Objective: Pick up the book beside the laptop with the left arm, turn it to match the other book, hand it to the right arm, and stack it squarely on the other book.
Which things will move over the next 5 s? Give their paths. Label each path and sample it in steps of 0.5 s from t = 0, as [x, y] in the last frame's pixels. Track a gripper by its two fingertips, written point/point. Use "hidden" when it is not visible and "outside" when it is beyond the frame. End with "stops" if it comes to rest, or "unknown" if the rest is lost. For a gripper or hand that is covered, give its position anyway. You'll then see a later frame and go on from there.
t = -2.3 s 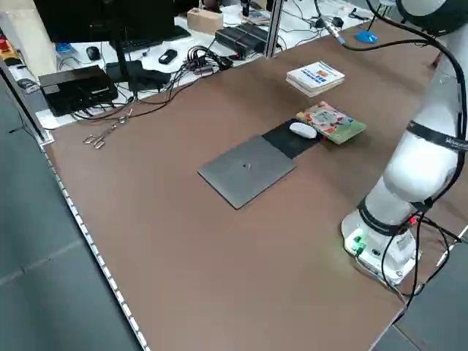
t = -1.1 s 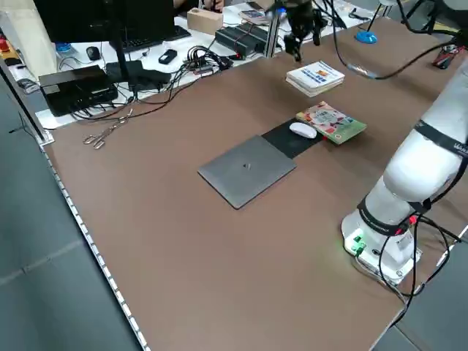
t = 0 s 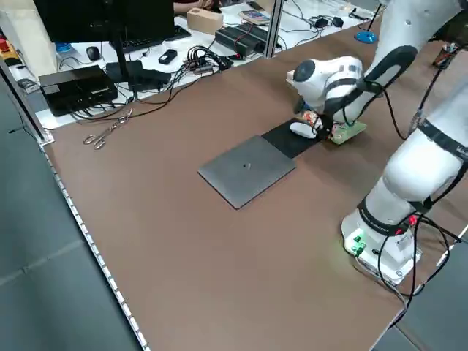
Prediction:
green book with colorful cover: [331, 122] [331, 122] [331, 122] [331, 122] [331, 122] [331, 121] [329, 117] [327, 113] [321, 92] [317, 71] [313, 58]
black robot gripper: [301, 119]/[322, 139] [307, 130]/[325, 146] [309, 129]/[324, 143] [310, 129]/[324, 141] [312, 130]/[324, 141] [312, 130]/[324, 139] [310, 125]/[321, 135] [308, 119]/[319, 130] [305, 93]/[316, 102] [305, 69]/[314, 75] [303, 53]/[312, 58]

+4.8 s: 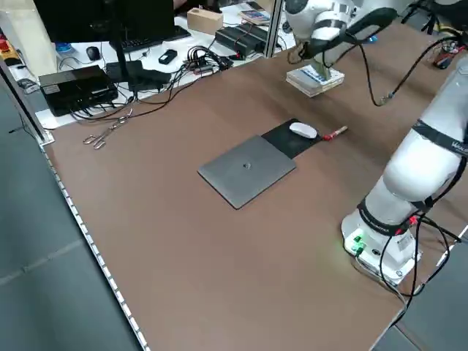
green book with colorful cover: [316, 60] [310, 55] [306, 52] [312, 60] [318, 68] [320, 72] [318, 74] stops
black robot gripper: [306, 57]/[314, 62] [300, 47]/[308, 51] [297, 40]/[304, 44] [302, 49]/[309, 52] [308, 57]/[315, 60] [308, 62]/[316, 65] [305, 64]/[314, 68] [303, 66]/[312, 71] stops

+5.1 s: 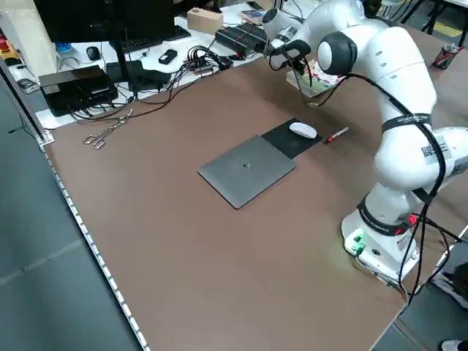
black robot gripper: [300, 69]/[311, 72] [300, 56]/[310, 57] [300, 44]/[309, 42] [307, 51]/[315, 48] [314, 58]/[321, 54] [318, 63]/[323, 59] [314, 67]/[321, 62] stops

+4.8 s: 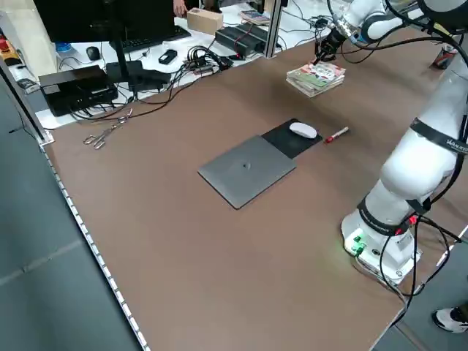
black robot gripper: [313, 64]/[320, 61] [308, 69]/[318, 66] [303, 73]/[315, 70] [300, 75]/[313, 72] [300, 75]/[313, 72] [299, 75]/[312, 72] [299, 74]/[312, 72] [298, 73]/[312, 71] [298, 70]/[312, 68] [299, 66]/[312, 64] [299, 62]/[312, 60]

